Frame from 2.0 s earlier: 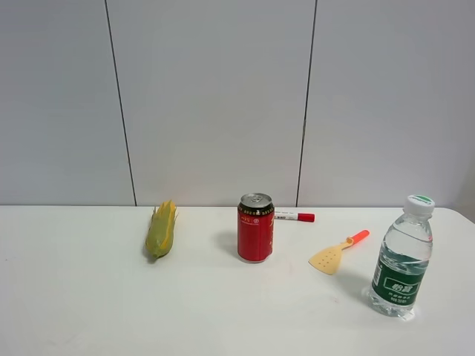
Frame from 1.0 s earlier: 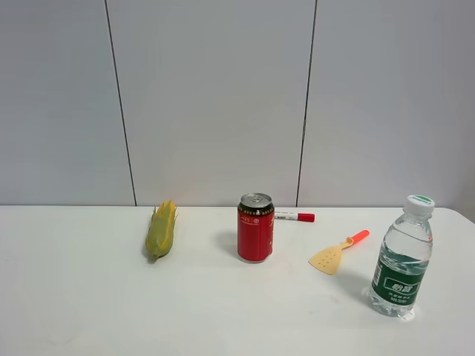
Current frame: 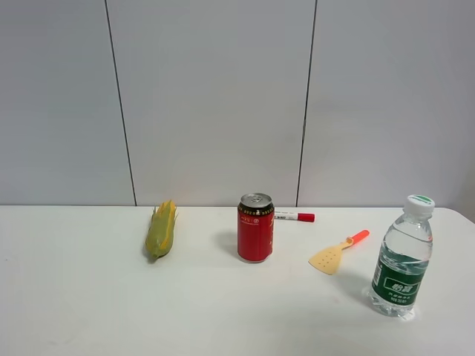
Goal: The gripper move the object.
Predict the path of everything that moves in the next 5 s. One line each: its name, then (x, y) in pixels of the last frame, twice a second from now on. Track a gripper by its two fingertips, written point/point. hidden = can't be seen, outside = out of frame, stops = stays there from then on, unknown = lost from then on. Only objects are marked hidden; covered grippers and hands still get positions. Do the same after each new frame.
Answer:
black two-finger gripper: outside (451, 48)/(474, 74) (359, 131)/(425, 151) (341, 192)/(402, 210) (339, 220)/(395, 240) (322, 225)/(371, 245) (326, 231)/(376, 249) (332, 233)/(382, 250) (333, 234)/(384, 251) (333, 237)/(384, 254) (334, 242)/(382, 257)

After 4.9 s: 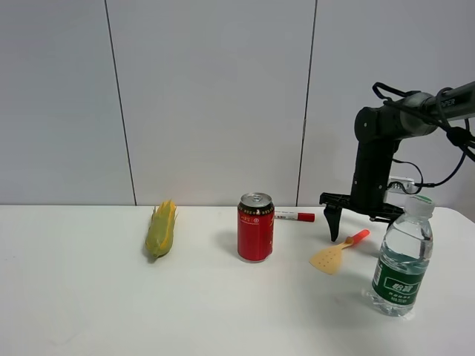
yellow toy spatula with orange handle: (338, 251) (338, 251) (346, 255) (338, 218) (272, 130) (185, 49) (130, 169) (143, 238) (160, 279) (164, 286) (164, 287)
black two-finger gripper: (333, 241)/(384, 257) (338, 244)/(375, 256) (347, 248)/(363, 252) (338, 209)/(349, 212) (264, 116)/(276, 119) (165, 32)/(177, 33) (118, 172)/(123, 168) (131, 243)/(135, 238) (148, 287)/(151, 280) (146, 297)/(152, 286) (112, 201)/(119, 191)

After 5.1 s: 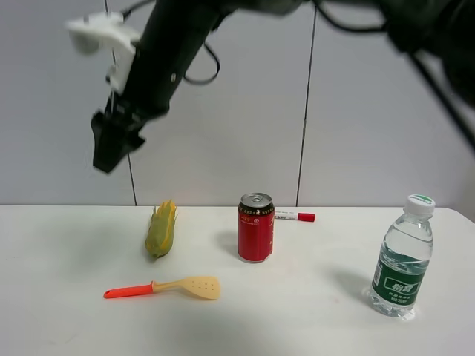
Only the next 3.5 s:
black two-finger gripper: (102, 171)/(109, 162) outside outside (325, 7)/(364, 0) outside outside outside outside

